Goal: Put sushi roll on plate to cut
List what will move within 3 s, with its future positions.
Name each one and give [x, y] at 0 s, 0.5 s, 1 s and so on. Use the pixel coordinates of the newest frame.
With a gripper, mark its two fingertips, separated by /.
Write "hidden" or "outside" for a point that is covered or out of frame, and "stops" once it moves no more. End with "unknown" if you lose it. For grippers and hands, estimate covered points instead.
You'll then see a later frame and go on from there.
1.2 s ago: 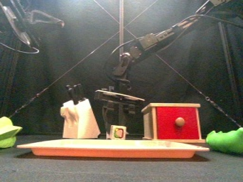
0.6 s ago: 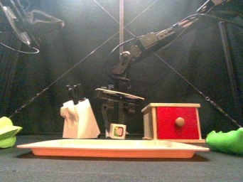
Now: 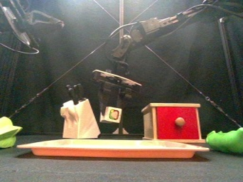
toy sushi roll: [111, 115] [116, 114] [120, 113] [125, 115] [129, 126] [128, 134] [127, 136]
right gripper: [102, 116]/[117, 119] [104, 115]/[122, 117] [106, 113]/[127, 115] [108, 114]/[132, 116] [113, 125]/[136, 126] [110, 127]/[139, 129] [106, 124]/[140, 129]

